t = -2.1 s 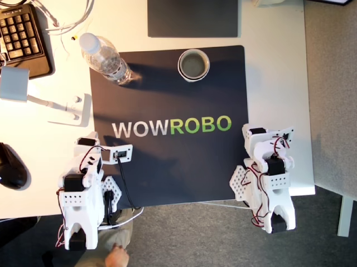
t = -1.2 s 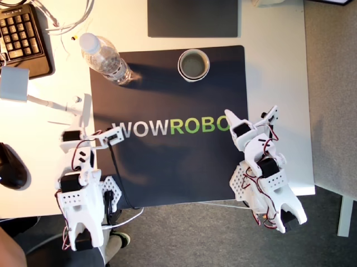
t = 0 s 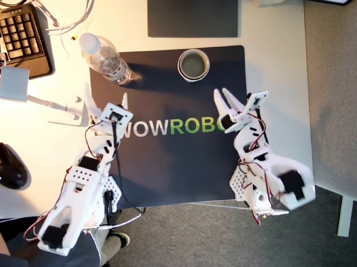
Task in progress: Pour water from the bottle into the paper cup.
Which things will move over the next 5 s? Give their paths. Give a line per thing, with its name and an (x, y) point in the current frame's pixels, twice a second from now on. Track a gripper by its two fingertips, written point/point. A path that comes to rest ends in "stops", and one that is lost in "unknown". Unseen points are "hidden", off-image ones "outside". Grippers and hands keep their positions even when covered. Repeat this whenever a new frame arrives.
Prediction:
clear plastic water bottle: (106, 60) (106, 60) (106, 60) (114, 55) (124, 49) (139, 55) (133, 59) (136, 60) (143, 62) (147, 62) (147, 62)
white paper cup: (194, 65) (194, 65) (194, 65) (193, 64) (192, 64) (195, 59) (208, 77) (207, 88) (202, 97) (199, 99) (199, 95)
left gripper: (86, 83)/(126, 93) (69, 90)/(127, 86) (80, 70)/(134, 62) (93, 53)/(130, 52) (106, 38)/(122, 45) (137, 42)/(138, 50) (139, 46)/(140, 54) (144, 48)/(144, 56) (151, 51)/(150, 58) (156, 52)/(154, 60) (156, 52)/(154, 60)
right gripper: (216, 90)/(224, 88) (212, 100)/(220, 96) (194, 106)/(222, 82) (183, 94)/(214, 67) (174, 79)/(203, 51) (179, 72)/(205, 49) (192, 88)/(218, 66) (190, 98)/(218, 77) (185, 107)/(213, 85) (182, 109)/(210, 88) (182, 105)/(211, 85)

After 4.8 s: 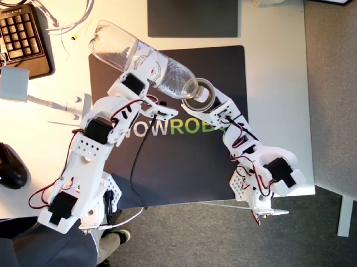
clear plastic water bottle: (147, 62) (147, 62) (147, 62) (147, 62) (149, 61) (166, 60) (170, 60) (151, 62) (145, 65) (139, 67) (138, 68)
white paper cup: (199, 95) (199, 95) (200, 93) (201, 93) (201, 93) (204, 88) (205, 76) (209, 68) (207, 67) (204, 67) (204, 67)
left gripper: (156, 52)/(154, 60) (156, 52)/(154, 60) (156, 52)/(154, 60) (156, 52)/(154, 60) (154, 48)/(153, 56) (158, 44)/(156, 52) (156, 53)/(168, 63) (136, 60)/(159, 66) (119, 65)/(158, 70) (103, 70)/(157, 74) (124, 88)/(155, 94)
right gripper: (182, 105)/(211, 85) (182, 105)/(211, 85) (183, 103)/(212, 83) (184, 102)/(213, 83) (184, 102)/(213, 83) (186, 98)/(215, 78) (187, 85)/(218, 68) (190, 76)/(221, 61) (188, 75)/(219, 61) (186, 74)/(217, 61) (194, 83)/(229, 62)

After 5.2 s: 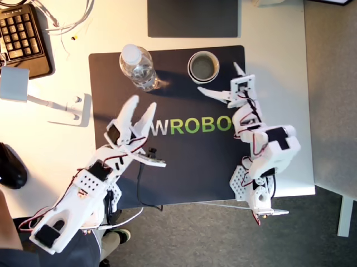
left gripper: (137, 96)/(155, 103) (102, 101)/(105, 102) (79, 113)/(82, 116) (84, 116)/(86, 118) stops
right gripper: (197, 88)/(235, 63) (249, 75)/(256, 75) (228, 109)/(231, 108) (227, 122)/(229, 121) (228, 125)/(230, 124) stops

